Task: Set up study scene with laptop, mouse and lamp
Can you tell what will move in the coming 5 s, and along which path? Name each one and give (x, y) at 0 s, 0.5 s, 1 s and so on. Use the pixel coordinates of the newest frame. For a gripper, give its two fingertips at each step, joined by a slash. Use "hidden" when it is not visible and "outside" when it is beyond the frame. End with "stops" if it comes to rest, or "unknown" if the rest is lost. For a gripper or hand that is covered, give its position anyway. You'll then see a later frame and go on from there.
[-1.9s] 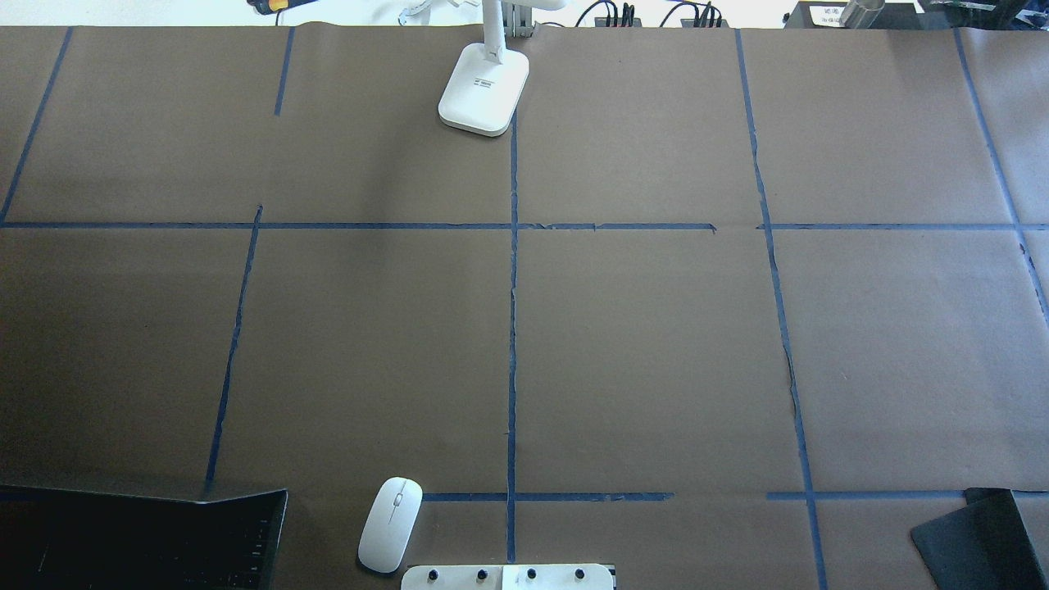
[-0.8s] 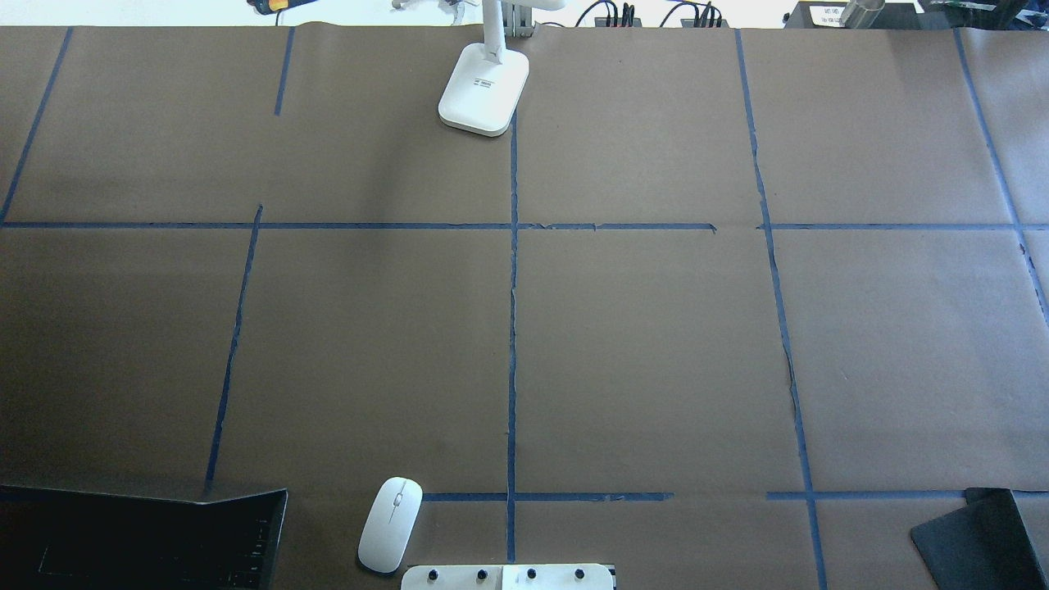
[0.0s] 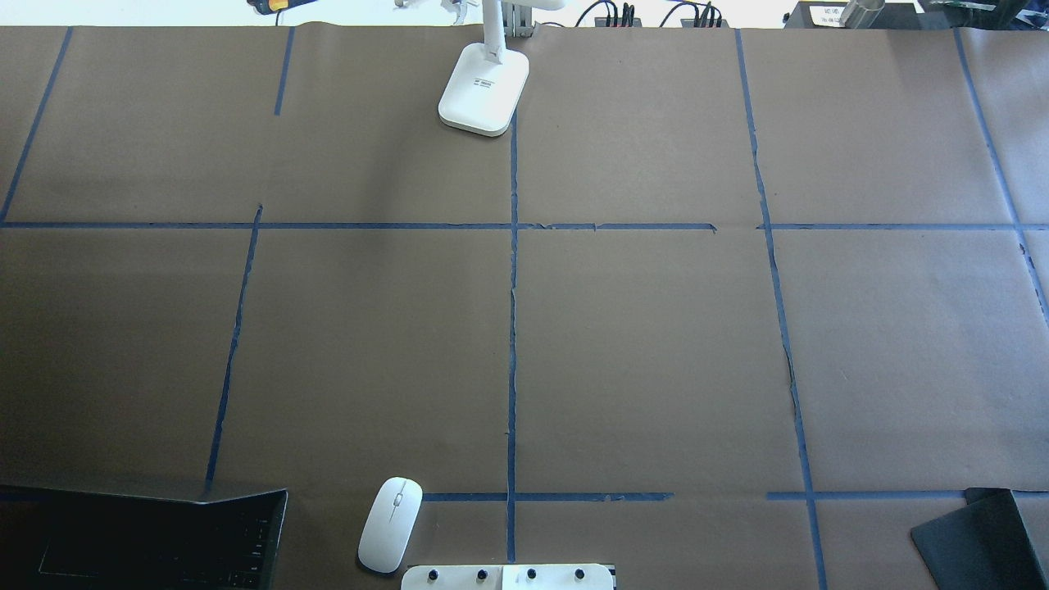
gray laptop: (139, 551) (139, 551) (139, 551) (139, 551) (139, 551) (139, 551) (139, 551) (139, 551) (130, 538) (129, 518) (178, 456)
robot's left gripper: outside outside outside outside/(43, 436) (5, 555)/(86, 474) (26, 559)/(92, 473) (31, 548)/(79, 474) (38, 535)/(69, 486) (52, 490)/(55, 484) (49, 425)/(52, 420) (148, 343)/(150, 339)

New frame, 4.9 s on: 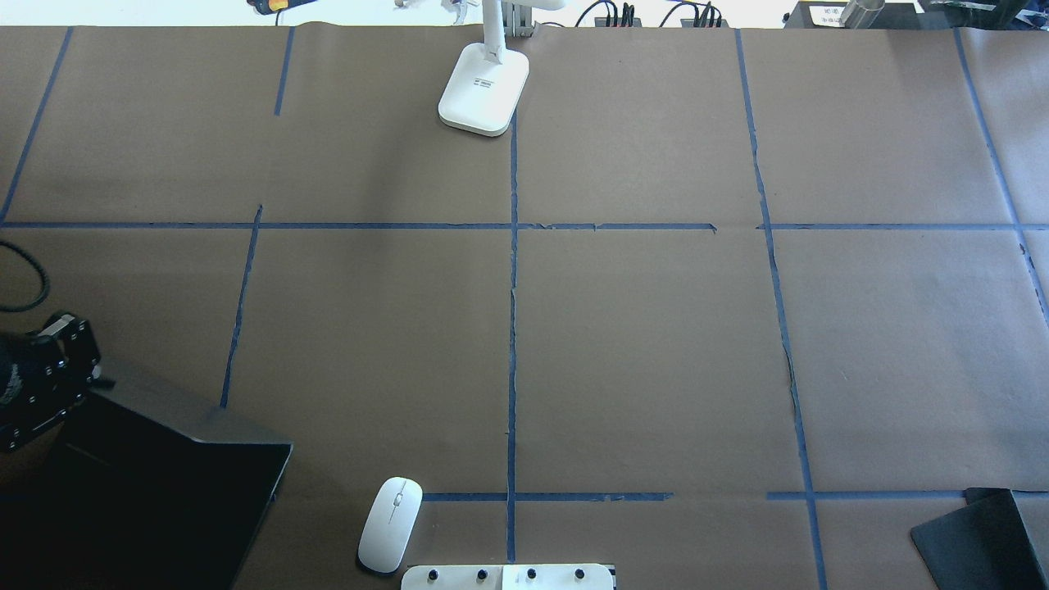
gray laptop: (147, 487) (280, 354) (362, 307) (418, 286) (473, 266) (513, 249) (511, 245) (509, 240) stops
robot's left gripper: (119, 368)/(121, 363) (243, 254)/(245, 250) (374, 195)/(376, 191) (478, 192)/(478, 188) (505, 185)/(505, 181) (506, 167)/(506, 163) (502, 163)/(503, 155) (499, 181)/(511, 129) (479, 194)/(502, 125) (405, 271)/(453, 204) (338, 381)/(409, 332)
robot's right gripper: outside outside outside outside outside outside outside outside outside outside (986, 324)/(1043, 327)

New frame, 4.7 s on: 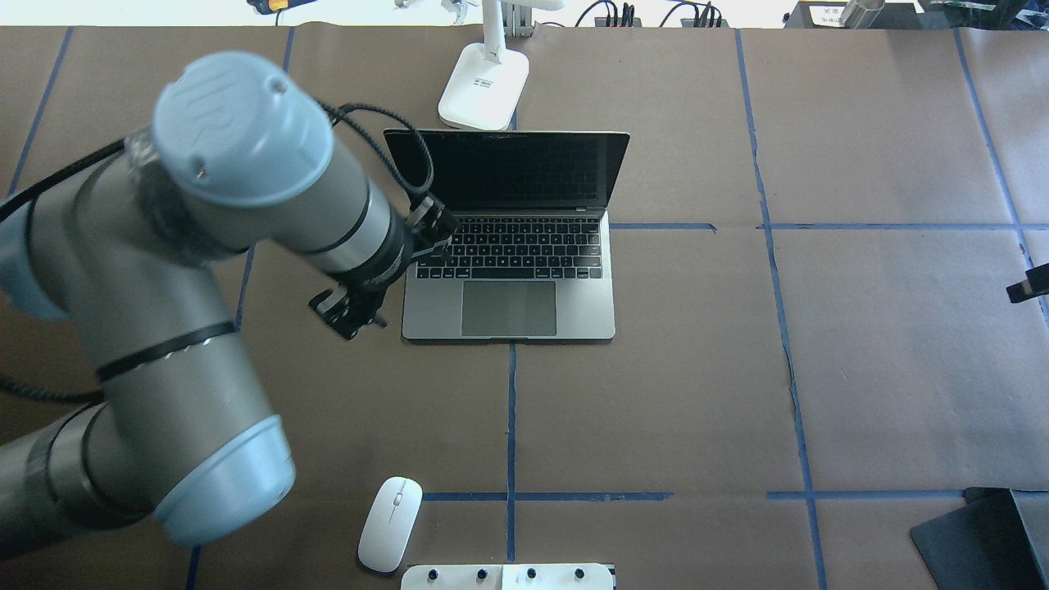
black mouse pad: (982, 552) (982, 552) (982, 552) (982, 552) (982, 552) (982, 552) (970, 554) (939, 542) (855, 491) (770, 410) (707, 317)
robot's left gripper: (372, 321)/(432, 260) (329, 408)/(404, 368) (339, 452)/(417, 425) (329, 448)/(410, 444) (310, 454)/(392, 455) (310, 456)/(392, 458) (310, 457)/(393, 458) (309, 456)/(391, 457) (294, 470)/(374, 479) (294, 480)/(373, 494) (296, 489)/(375, 504)
robot's right gripper: (1020, 298)/outside (969, 353)/(1029, 359) (976, 429)/(1038, 430) (984, 478)/(1046, 475) (964, 504)/(1028, 501) (981, 521)/(1036, 518) (990, 530)/(1008, 529) (979, 522)/(980, 522) (892, 459)/(893, 459) (790, 360)/(790, 360) (726, 265)/(727, 265)

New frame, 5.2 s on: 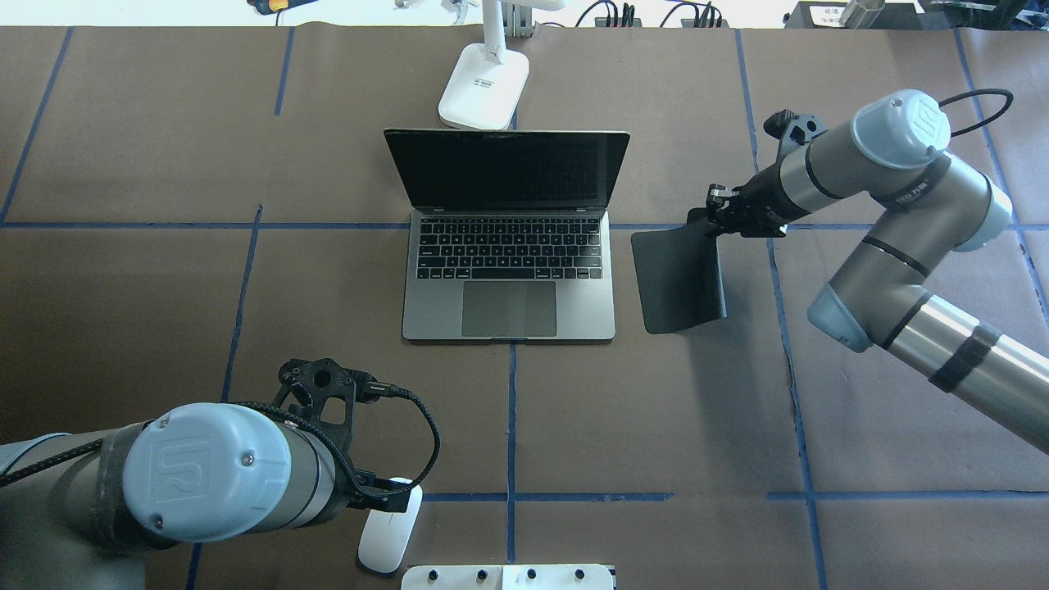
white computer mouse: (390, 524) (390, 524) (390, 524) (390, 524) (390, 524) (390, 524) (390, 524) (393, 520) (474, 440) (564, 370) (639, 310)
robot's left gripper: (296, 490)/(375, 506) (294, 510)/(368, 536) (325, 527)/(391, 555) (339, 528)/(403, 554) (340, 528)/(403, 554) (340, 529)/(402, 555) (352, 534)/(394, 552) (367, 516)/(409, 533) (432, 447)/(476, 460) (532, 386)/(578, 391) (616, 317)/(660, 318)
robot's right gripper: (708, 239)/(709, 240) (692, 219)/(697, 221) (695, 184)/(740, 208) (703, 178)/(751, 205) (703, 178)/(751, 206) (703, 179)/(752, 206) (705, 180)/(754, 208) (712, 177)/(761, 204) (752, 156)/(799, 187) (831, 143)/(877, 173) (857, 147)/(904, 177)

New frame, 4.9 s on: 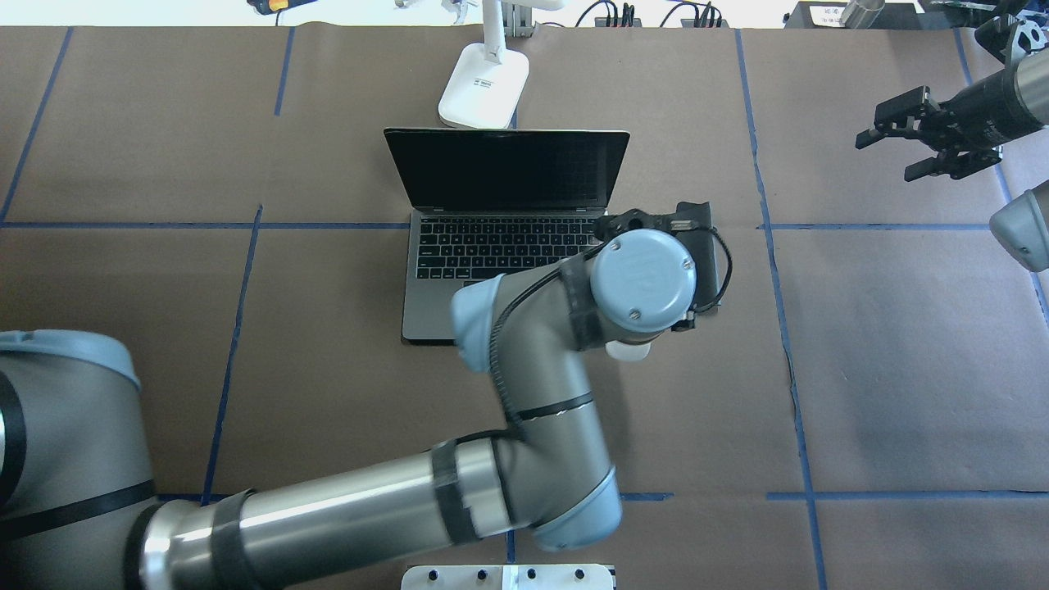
white computer mouse: (629, 320) (673, 276) (672, 264) stops
robot's left gripper: (598, 334)/(643, 335) (645, 286)/(688, 286) (653, 271)/(693, 268) (645, 267)/(684, 262) (654, 269)/(693, 263) (647, 272)/(706, 263) (665, 267)/(727, 256) (663, 273)/(730, 262) (584, 290)/(655, 278) (462, 258)/(530, 252) (289, 228)/(349, 234)
robot's right gripper: (855, 146)/(901, 176) (862, 152)/(909, 181) (865, 157)/(912, 186) (870, 166)/(917, 195) (866, 171)/(913, 199) (864, 171)/(911, 200) (871, 162)/(917, 192) (893, 145)/(939, 178) (914, 135)/(958, 169) (934, 146)/(978, 181) (970, 177)/(1018, 200)

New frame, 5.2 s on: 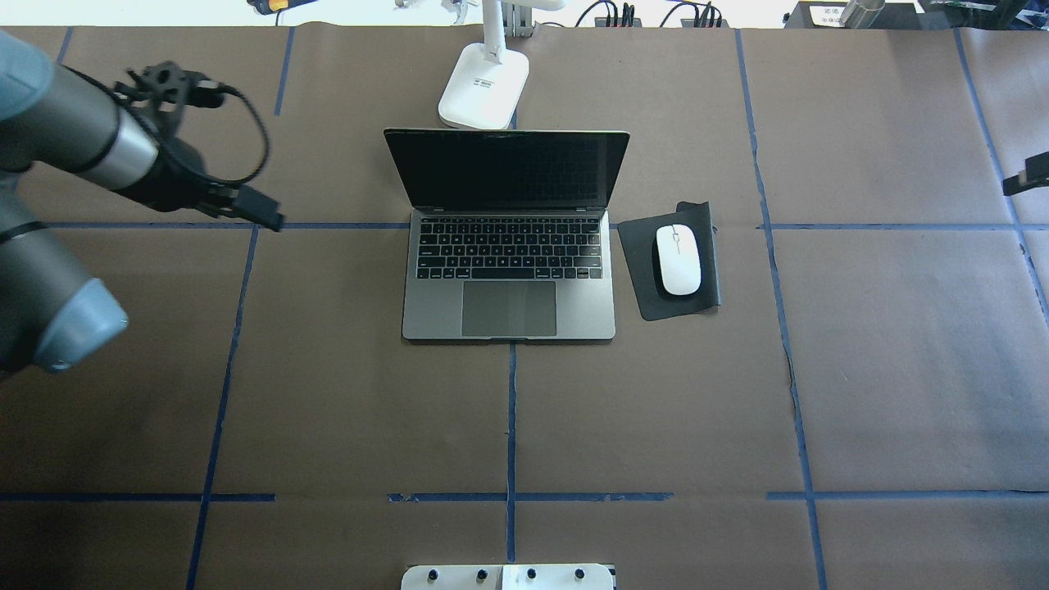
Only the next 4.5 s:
robot's left gripper: (210, 218)/(268, 230) (40, 199)/(99, 224) outside outside outside outside outside outside outside outside
robot's right gripper: (1001, 189)/outside outside outside outside outside outside outside outside outside outside

